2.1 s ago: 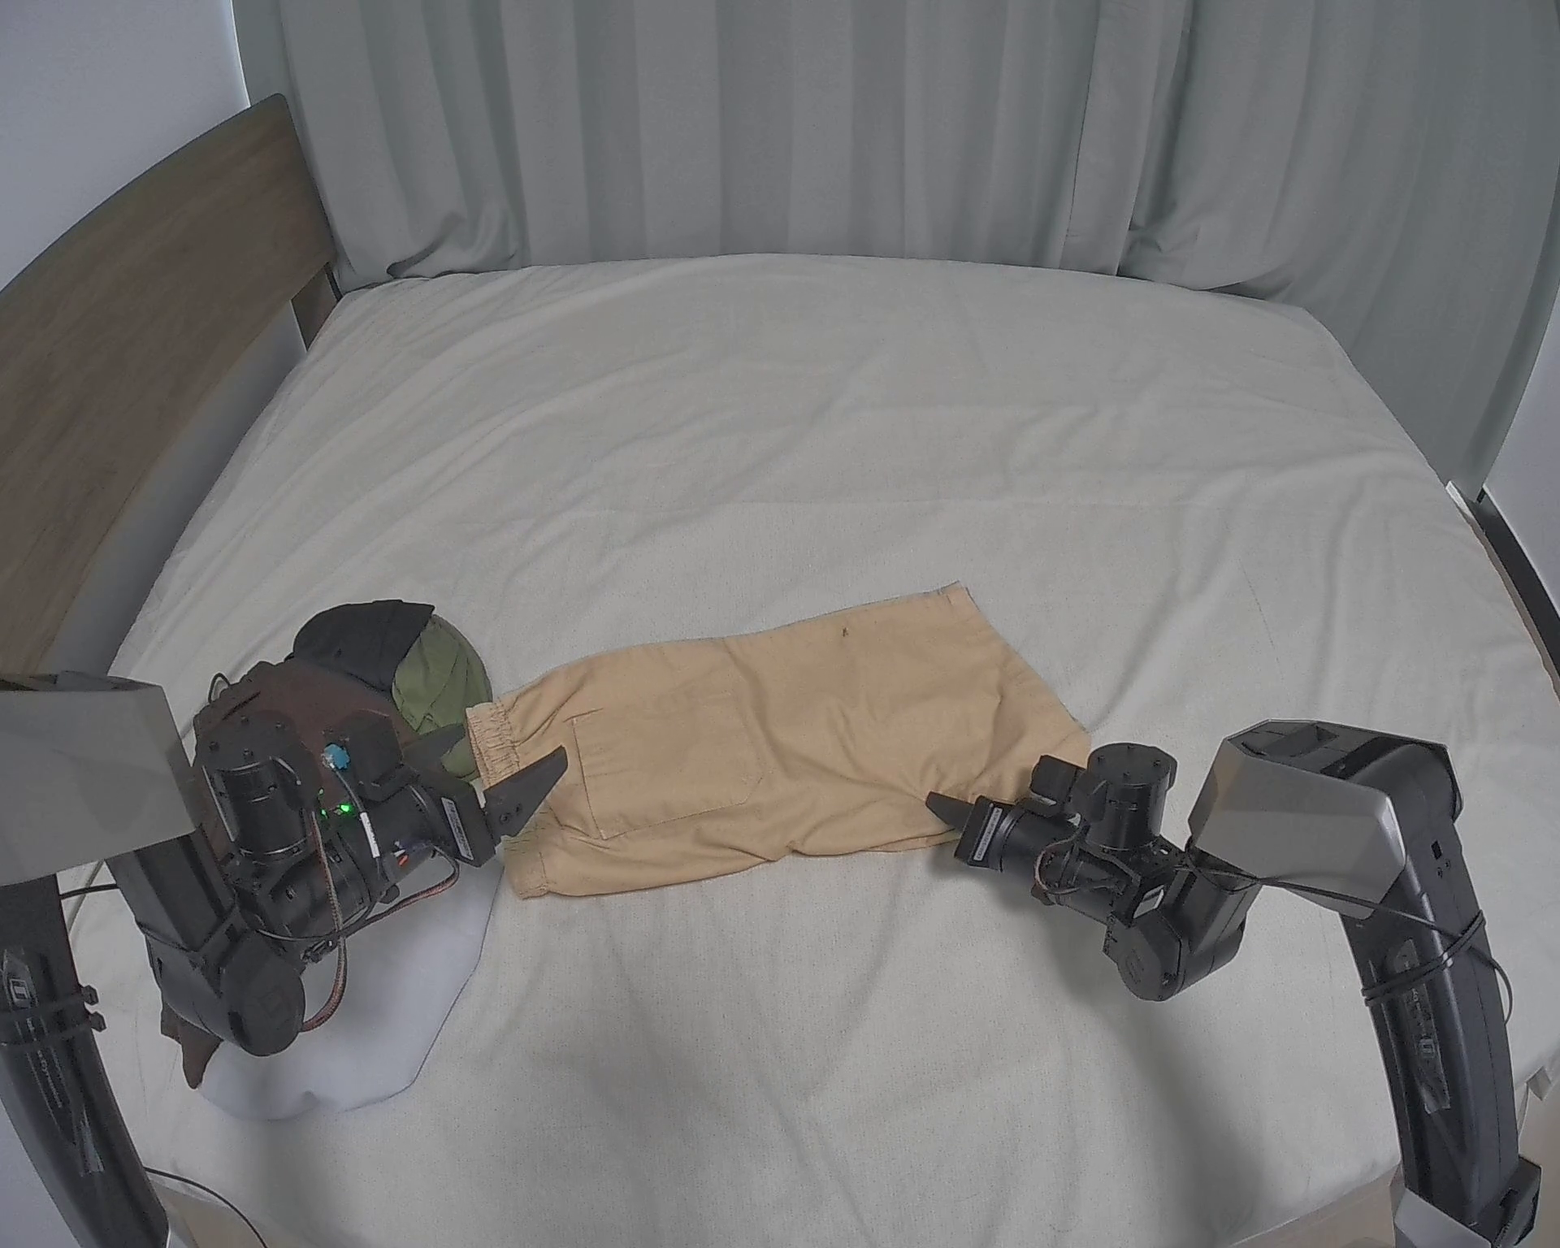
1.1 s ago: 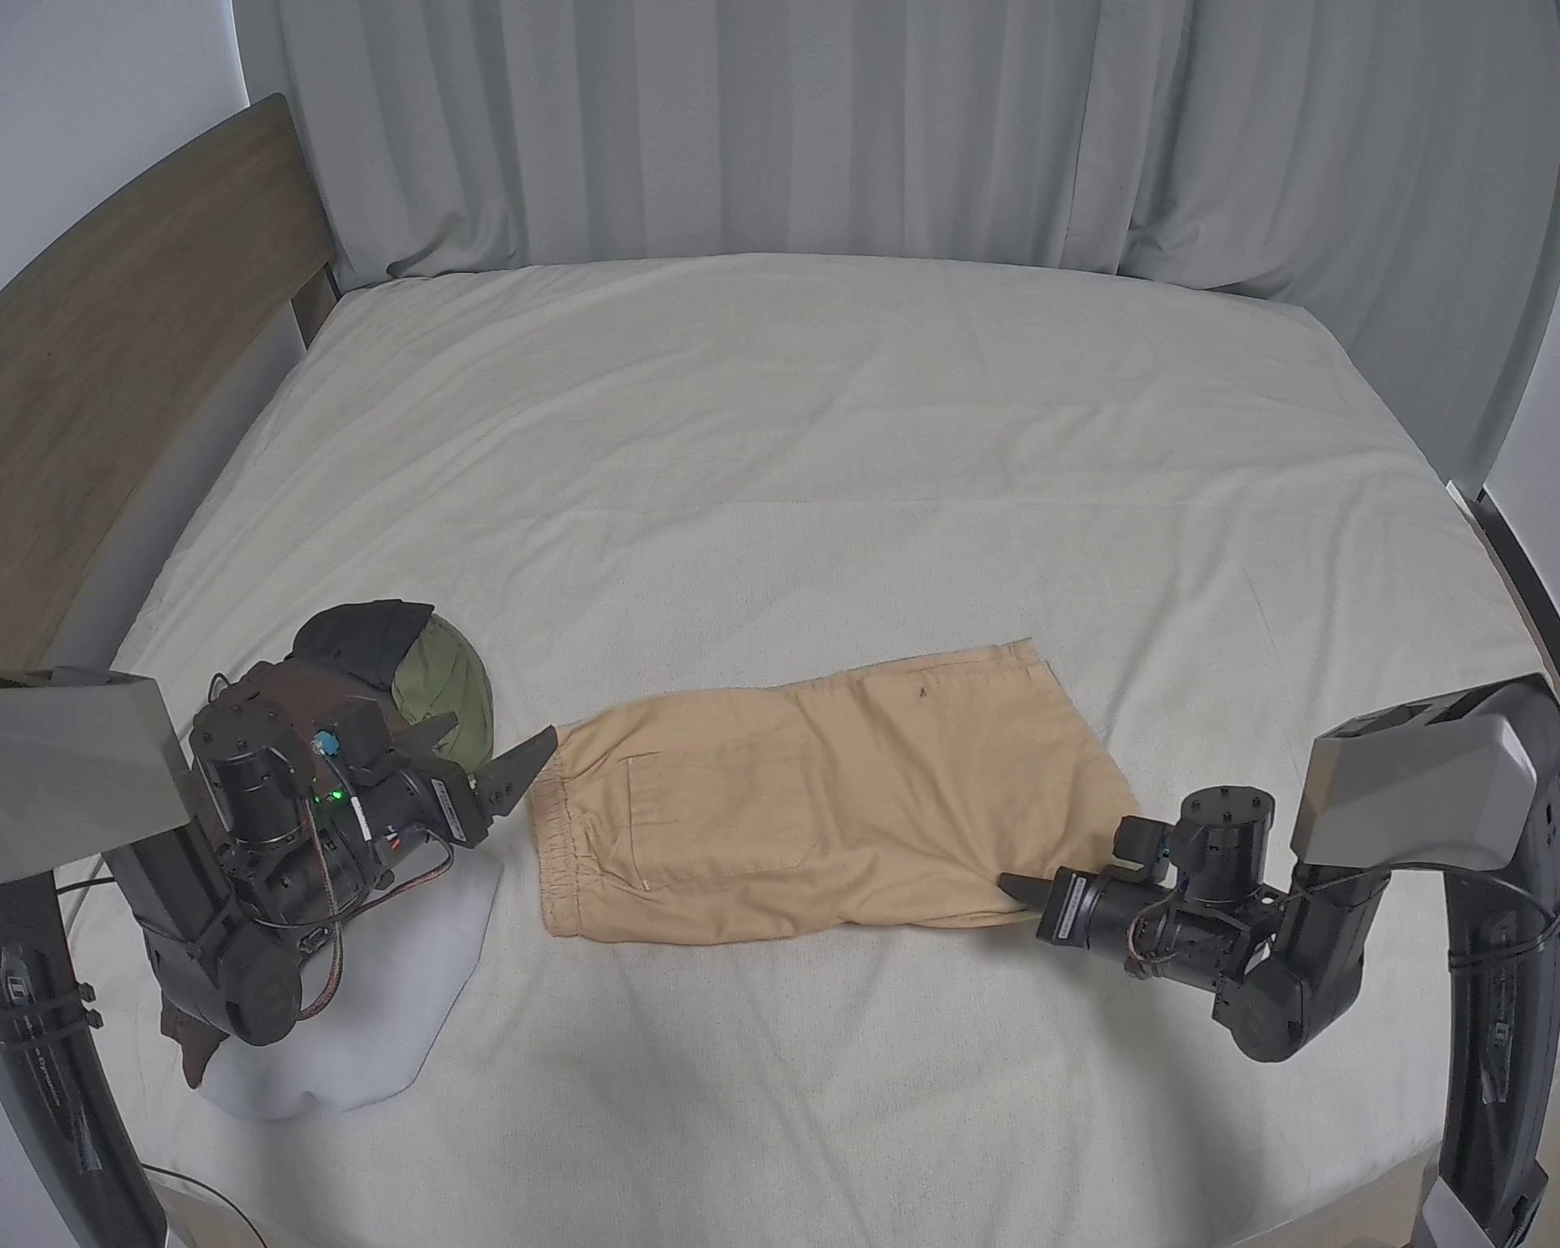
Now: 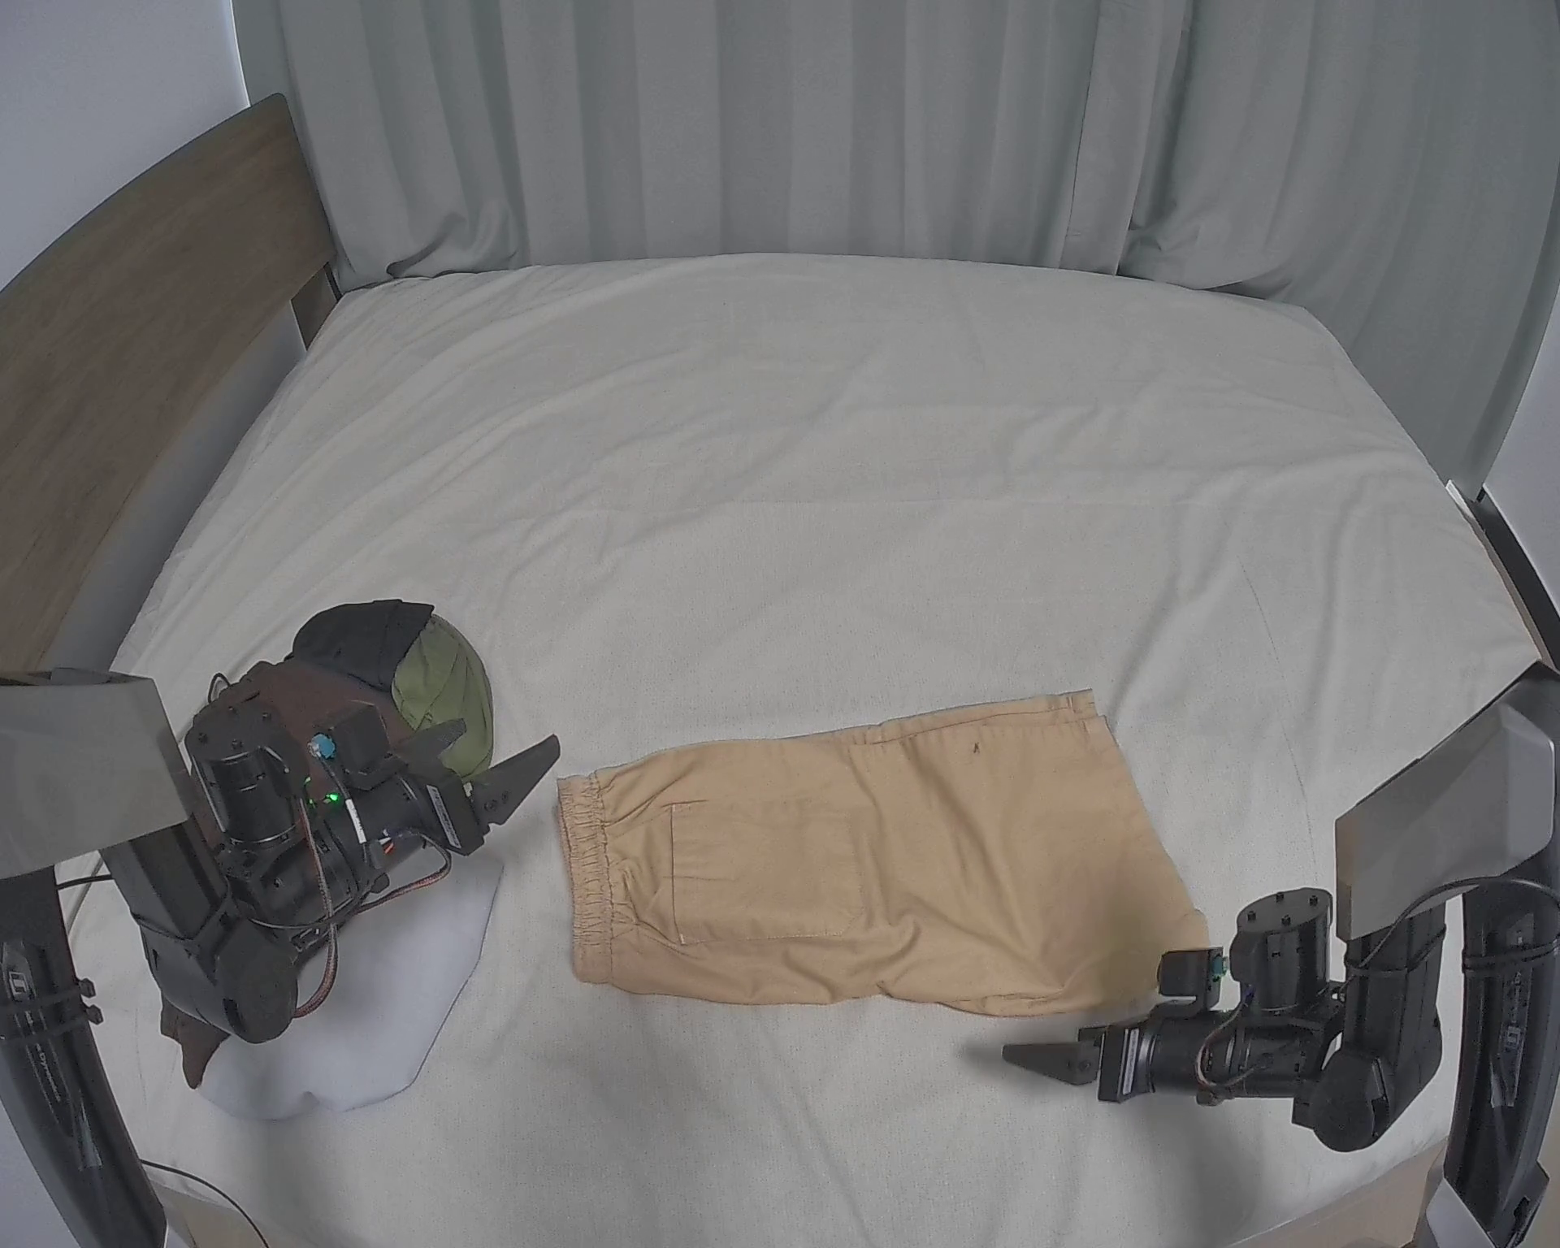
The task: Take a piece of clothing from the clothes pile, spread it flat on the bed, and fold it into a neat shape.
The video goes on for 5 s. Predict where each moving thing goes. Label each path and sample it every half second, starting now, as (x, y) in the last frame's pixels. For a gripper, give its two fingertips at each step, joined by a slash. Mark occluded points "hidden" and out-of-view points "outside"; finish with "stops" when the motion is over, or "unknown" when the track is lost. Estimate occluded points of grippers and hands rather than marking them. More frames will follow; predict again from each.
robot's left gripper: (466, 728)/(556, 748) (479, 737)/(565, 761) (496, 771)/(576, 787) (517, 830)/(593, 835) (535, 867)/(609, 869) (547, 877)/(621, 879) (578, 885)/(651, 870) (597, 882)/(670, 862) (606, 881)/(651, 868) (621, 880)/(631, 877) (594, 890)/(603, 887)
robot's right gripper: (1008, 1044)/(1082, 1028) (1007, 1048)/(1065, 1005) (1045, 950)/(1095, 898) (1056, 936)/(1106, 888) (1051, 944)/(1102, 898) (1050, 944)/(1101, 899) (1049, 945)/(1100, 899) (1048, 947)/(1099, 901) (1046, 951)/(1097, 906) stops

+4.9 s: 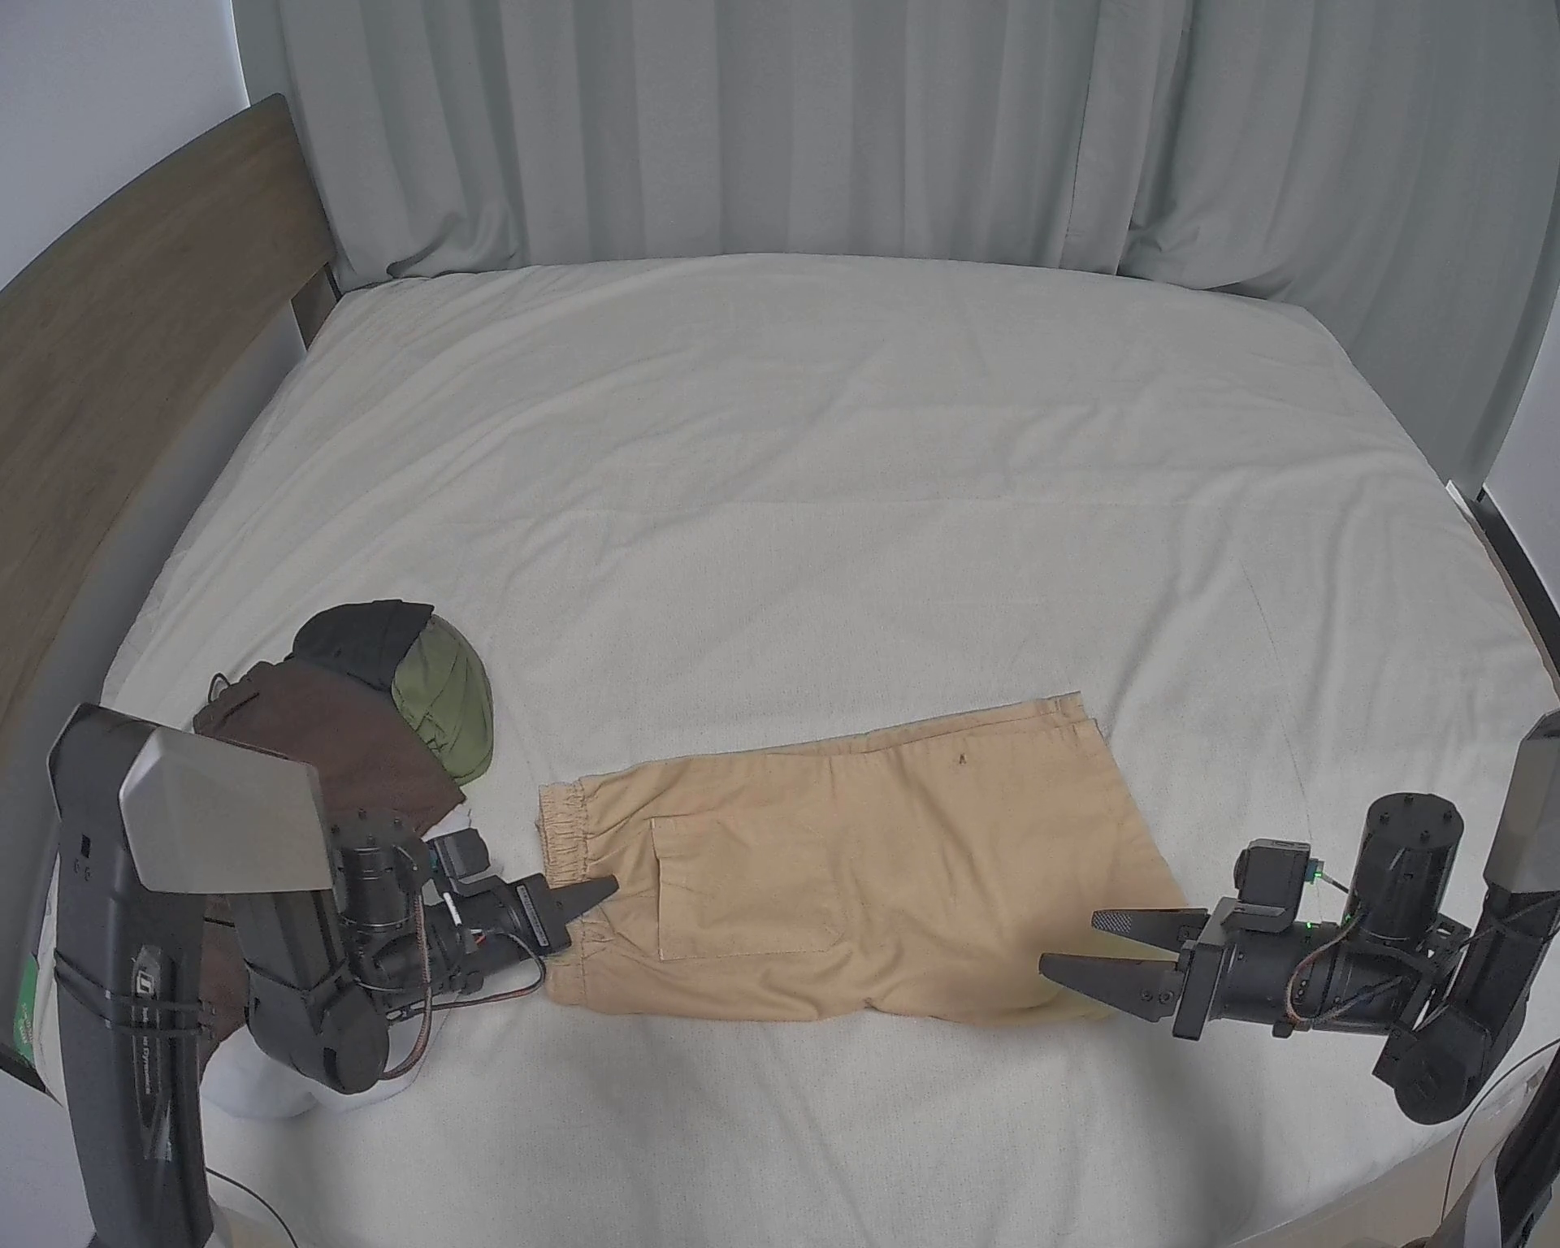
tan shorts: (860, 873) (819, 888) (783, 895) (770, 899) (770, 898) (785, 896) (811, 892) (836, 887) (861, 881) (887, 890) (912, 903)
robot's left gripper: (606, 888)/(615, 886) (558, 880)/(565, 877) (518, 870)/(524, 867) (499, 872)/(503, 869) (492, 868)/(496, 865) (540, 844)/(545, 839) (587, 836)/(594, 832) (646, 811)/(654, 806) (709, 786)/(717, 780) (811, 811)/(819, 804) (884, 849)/(892, 842)
robot's right gripper: (1044, 958)/(1096, 914) (1046, 959)/(1097, 915) (1047, 960)/(1099, 917) (1048, 959)/(1100, 916) (1048, 959)/(1100, 916) (1047, 963)/(1099, 920) (1046, 964)/(1098, 921) (1053, 955)/(1105, 914) (1067, 936)/(1118, 897) (1076, 920)/(1127, 882) (1080, 914)/(1130, 878)

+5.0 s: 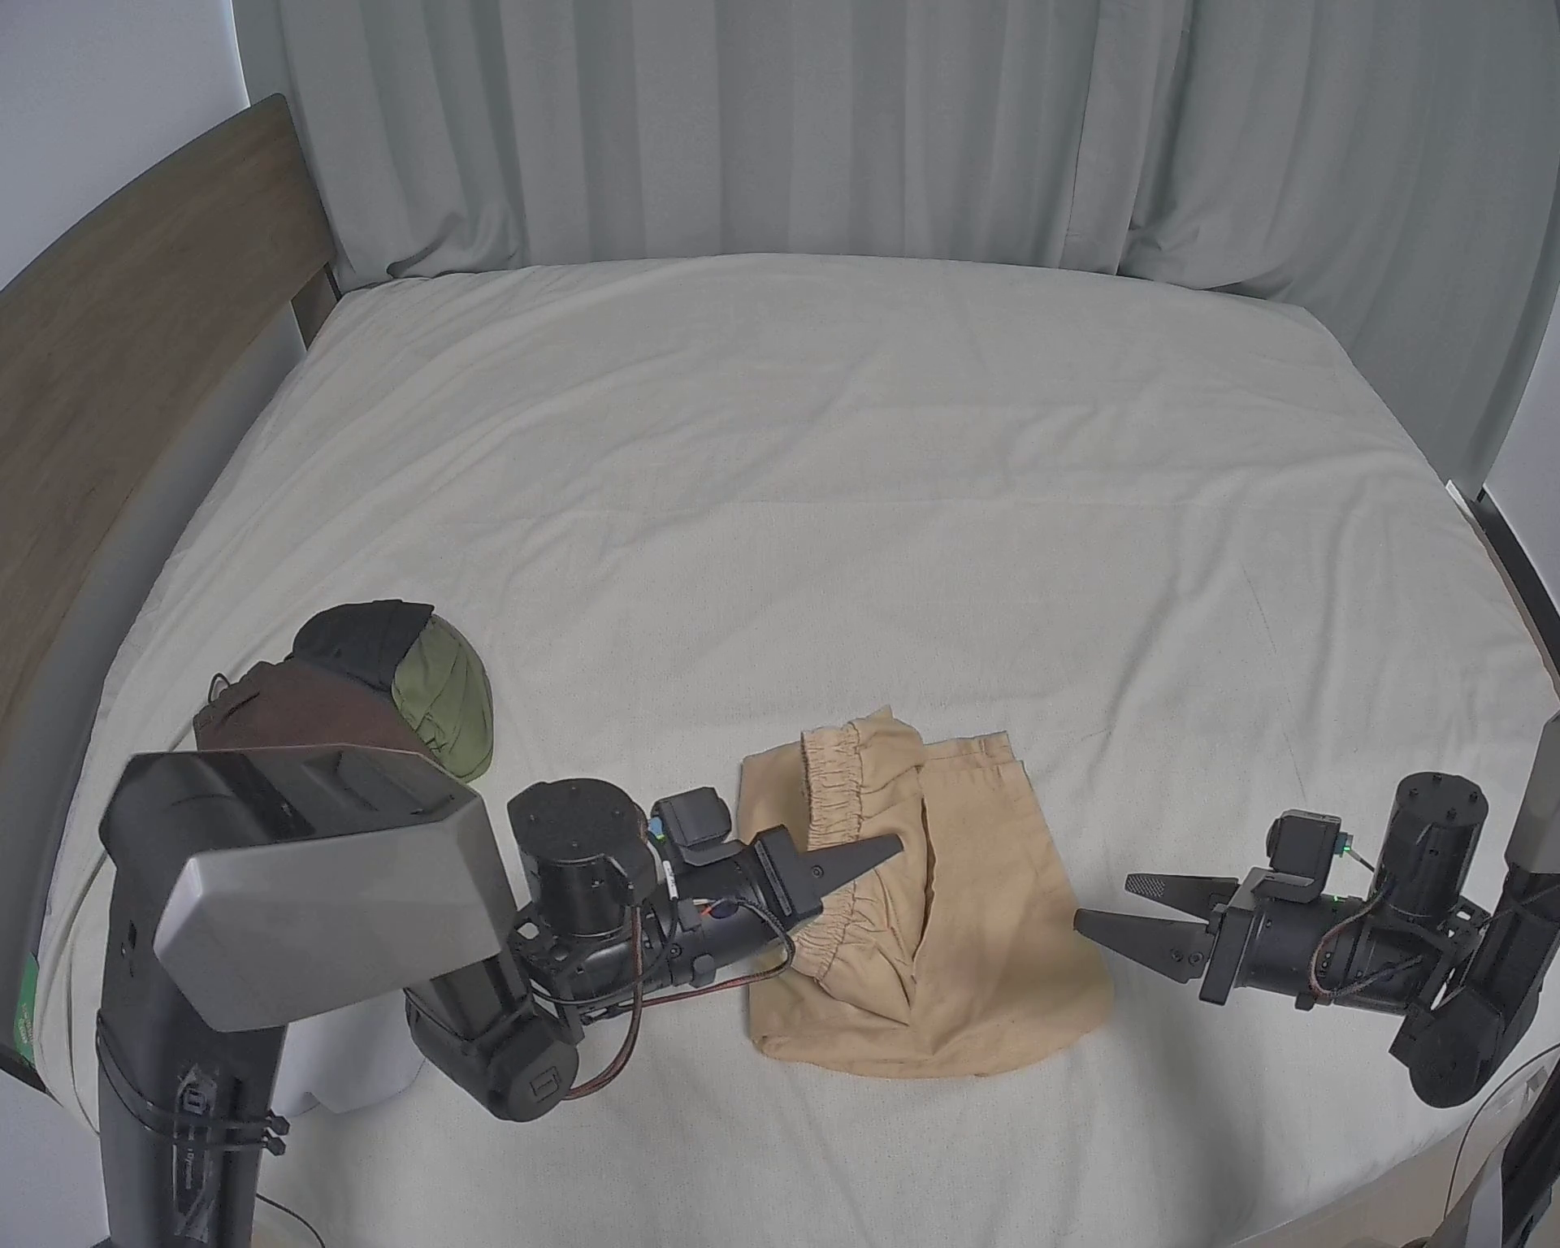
robot's left gripper: (887, 852)/(896, 845) (896, 863)/(932, 837) (885, 864)/(949, 824) (759, 815)/(844, 820) (547, 765)/(635, 798) (526, 759)/(615, 793) stops
robot's right gripper: (1080, 914)/(1130, 878) (1081, 912)/(1131, 876) (1079, 918)/(1130, 882) (1040, 971)/(1096, 937) (987, 975)/(1052, 957) (978, 1022)/(1049, 1005) (1019, 990)/(1089, 971) (1035, 990)/(1106, 973) (989, 997)/(1058, 993) (989, 1000)/(1041, 995) (1011, 990)/(1021, 989)

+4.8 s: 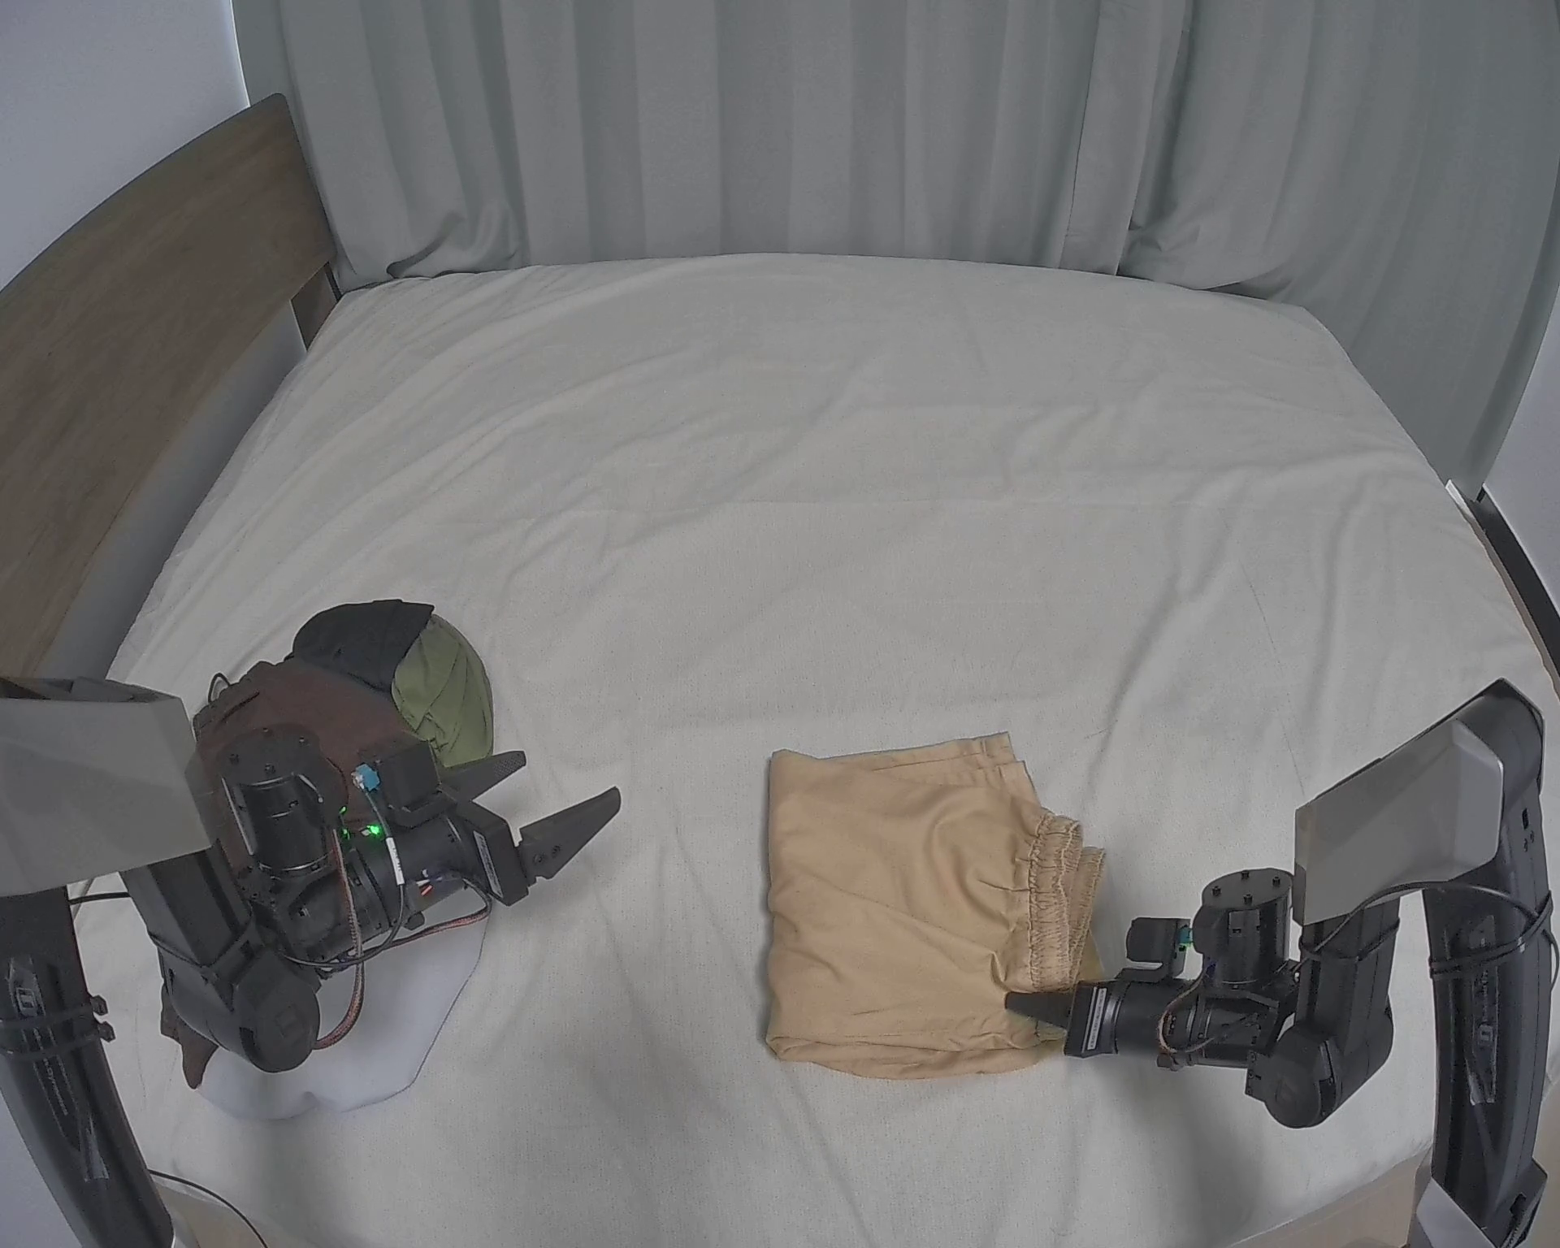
tan shorts: (919, 909) (909, 906) (899, 903) (894, 878) (883, 817) (864, 719) (849, 638) (834, 557) (835, 596) (826, 668) (824, 696)
robot's left gripper: (526, 761)/(616, 800) (521, 758)/(613, 804) (519, 772)/(611, 823) (496, 764)/(590, 826) (485, 756)/(579, 816) (482, 753)/(575, 813) (478, 753)/(571, 813) (472, 755)/(563, 814) stops
robot's right gripper: (1012, 995)/(1022, 995) (994, 972)/(1005, 971) (976, 938)/(985, 935) (971, 889)/(979, 885) (958, 784)/(964, 781) (931, 649)/(936, 650) (899, 522)/(905, 526) (870, 479)/(877, 484) (883, 534)/(890, 539) (888, 651)/(896, 654) (883, 733)/(892, 734)

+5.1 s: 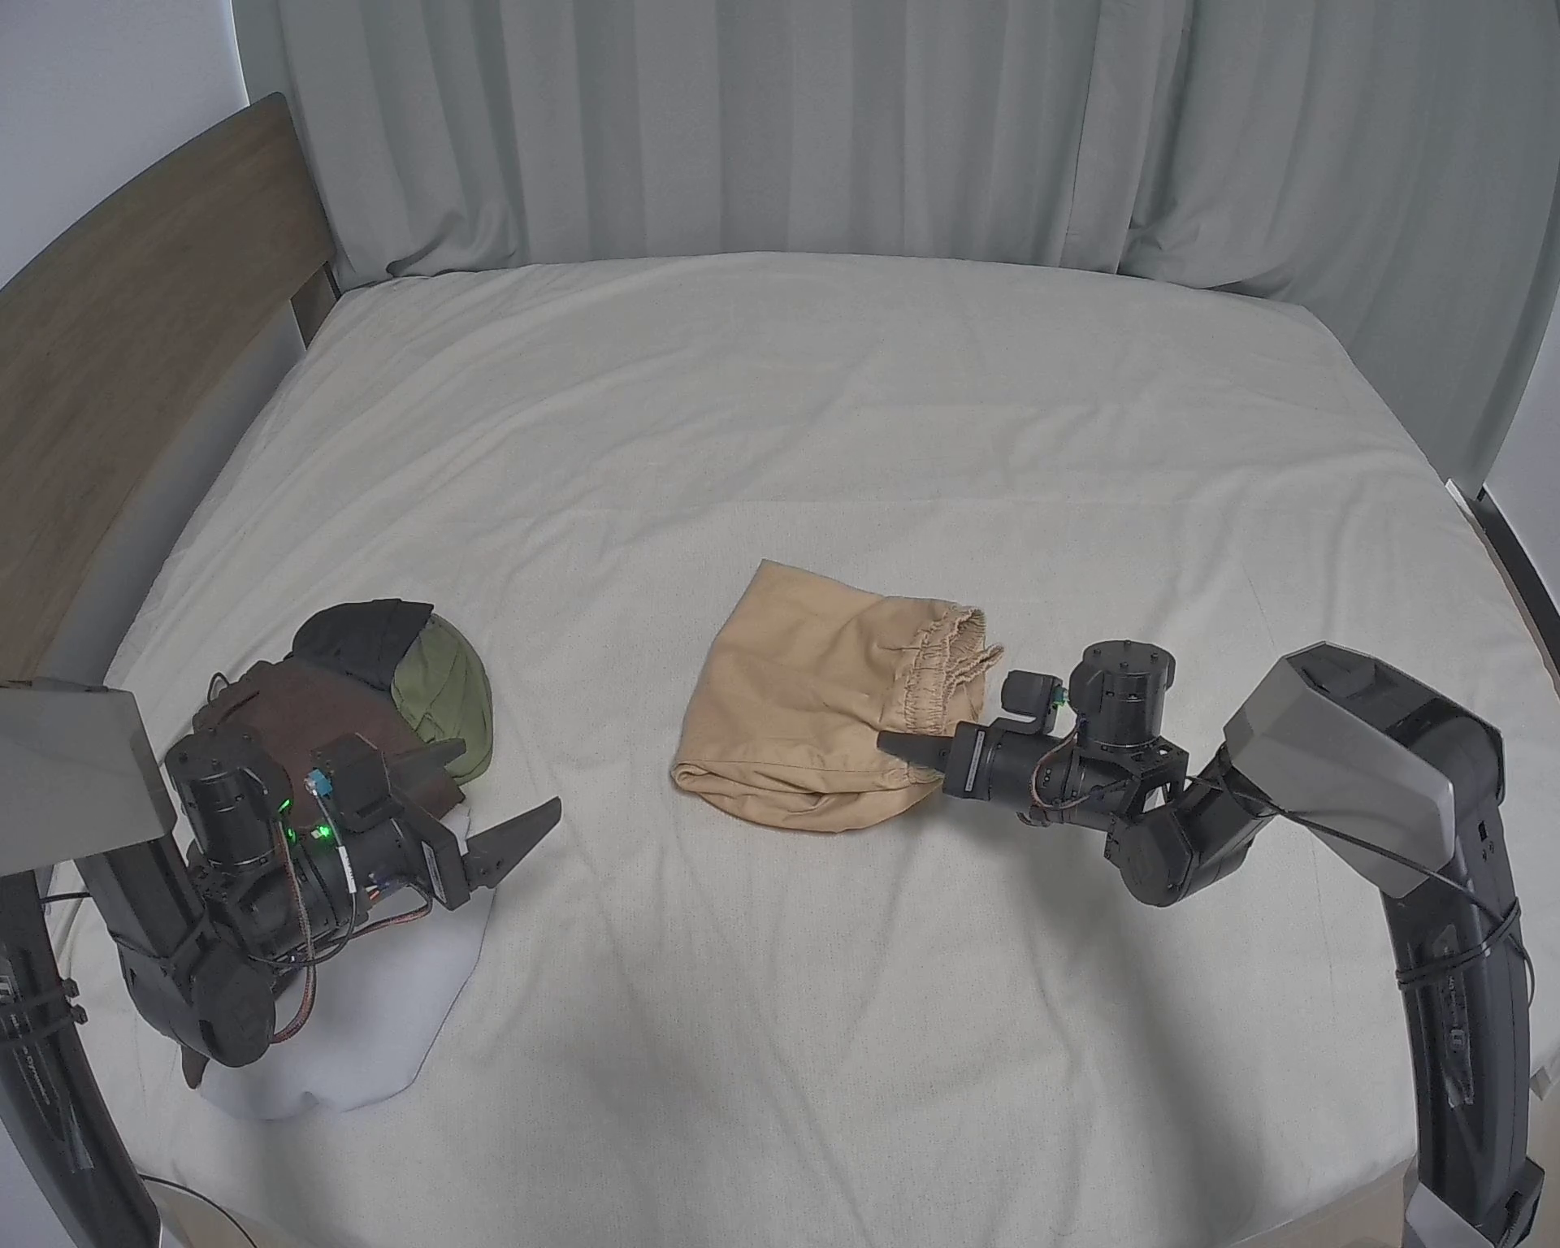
robot's left gripper: (467, 750)/(557, 808) (466, 748)/(557, 806) (461, 744)/(551, 802) (460, 744)/(551, 802) (458, 741)/(549, 800) (491, 711)/(585, 805) (413, 671)/(520, 848) (159, 725)/(257, 869) (131, 990)/(244, 1126) (90, 1036)/(210, 1132) (67, 1045)/(178, 1105)
robot's right gripper: (884, 735)/(892, 736) (882, 757)/(939, 763) (948, 668)/(1003, 677) (893, 695)/(952, 698) (881, 747)/(944, 744) (974, 582)/(1044, 564) (1284, 616)/(1342, 540) outside (1502, 1010)/outside (1468, 1043)/(1550, 988) (1468, 1046)/(1549, 988)

